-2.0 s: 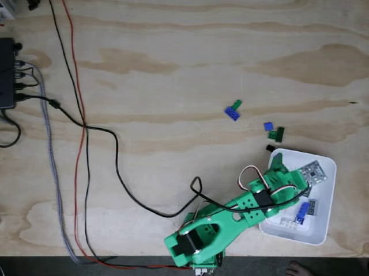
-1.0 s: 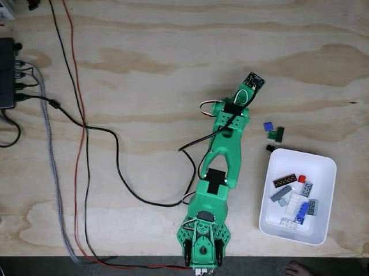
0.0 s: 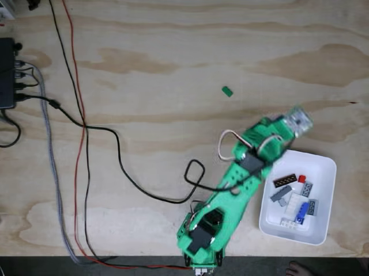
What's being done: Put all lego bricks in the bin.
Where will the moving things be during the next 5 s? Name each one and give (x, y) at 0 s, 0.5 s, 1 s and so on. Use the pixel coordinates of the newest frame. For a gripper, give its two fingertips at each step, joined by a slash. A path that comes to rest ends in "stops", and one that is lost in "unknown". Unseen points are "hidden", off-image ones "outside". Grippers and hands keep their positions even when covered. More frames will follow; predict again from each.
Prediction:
gripper: (285, 134)/(283, 131) (318, 197)/(310, 178) (249, 97)/(241, 95) (235, 93)/(223, 94) (243, 89)/(238, 89) (225, 98)/(218, 97) (218, 147)/(209, 144) (223, 155)/(217, 152) (211, 135)/(209, 134) (209, 134)/(207, 133) (269, 177)/(268, 175)

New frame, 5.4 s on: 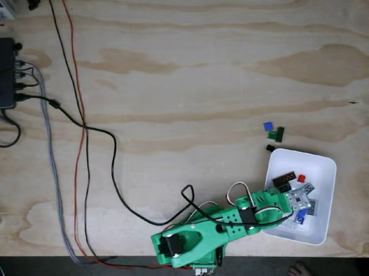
blue rectangular brick: hidden (284, 197) (261, 183) (260, 195) (248, 183) (228, 153) (220, 141) (220, 141) (219, 141) (216, 141) (206, 140)
small green brick: hidden (275, 206) (255, 194) (256, 207) (244, 195) (222, 165) (214, 154) (214, 154) (213, 153) (209, 153) (201, 152)
blue square brick: (268, 126) (268, 126) hidden (268, 126) (268, 126) (268, 126) (268, 126) (268, 126) hidden hidden (256, 117)
small black brick: (270, 148) (270, 148) hidden hidden hidden (267, 141) (267, 141) (267, 141) hidden hidden hidden
white plastic bin: (298, 197) (298, 197) (273, 180) (273, 194) (260, 180) (239, 148) (230, 135) (230, 135) (230, 135) (225, 135) (213, 133)
gripper: (286, 203)/(285, 198) (273, 179)/(270, 164) (247, 143)/(244, 132) (262, 169)/(262, 169) (198, 137)/(198, 137) (206, 105)/(206, 105) (219, 106)/(210, 89) (311, 165)/(309, 151) (283, 141)/(275, 130) (274, 133)/(263, 121) (271, 138)/(263, 130)

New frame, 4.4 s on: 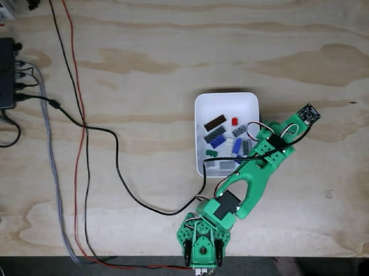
blue rectangular brick: (218, 141) (206, 140) (206, 140) hidden (206, 140) (203, 140) (193, 137) (190, 137) (189, 136) (184, 137) (183, 137)
small green brick: (212, 153) (201, 152) (201, 152) hidden (201, 152) (198, 152) (187, 148) (184, 148) (183, 148) (179, 149) (178, 149)
long dark green brick: hidden hidden hidden hidden (199, 158) (197, 157) (187, 153) (184, 153) (183, 153) (180, 154) (179, 154)
green square brick: hidden hidden hidden (251, 135) hidden (248, 129) (232, 107) (232, 106) hidden hidden hidden
small black brick: hidden hidden hidden (264, 151) hidden hidden hidden (259, 139) stops
white plastic bin: (228, 135) (213, 133) (213, 133) (213, 133) (213, 133) (211, 132) (199, 131) (196, 130) (194, 129) (188, 129) (187, 129)
gripper: (281, 138)/(271, 125) (269, 136)/(259, 125) (268, 140)/(266, 138) (249, 120)/(247, 116) (229, 120)/(219, 102) (270, 159)/(261, 146) (254, 135)/(244, 125) (245, 120)/(237, 109) (241, 112)/(236, 101) (233, 110)/(231, 107) (273, 102)/(272, 99)

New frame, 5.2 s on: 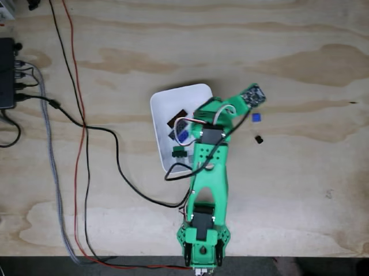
blue square brick: (256, 117) (256, 117) (257, 114) hidden hidden hidden hidden (166, 128) stops
small black brick: (259, 139) (259, 139) hidden hidden hidden hidden (252, 143) hidden hidden hidden hidden
gripper: (220, 106)/(218, 103) (219, 108)/(211, 90) (265, 132)/(262, 120) (264, 114)/(261, 101) (260, 115)/(259, 112) (247, 104)/(246, 100) (187, 115)/(177, 99) (273, 155)/(274, 144) (250, 149)/(250, 143) (252, 148)/(252, 146) (193, 127)/(191, 125)

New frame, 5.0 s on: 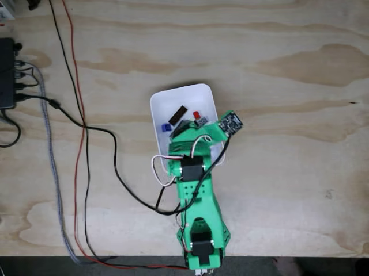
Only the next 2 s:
gripper: (193, 127)/(191, 125) (212, 129)/(201, 118) (217, 172)/(216, 172) (214, 170)/(211, 170) (214, 171)/(212, 170)

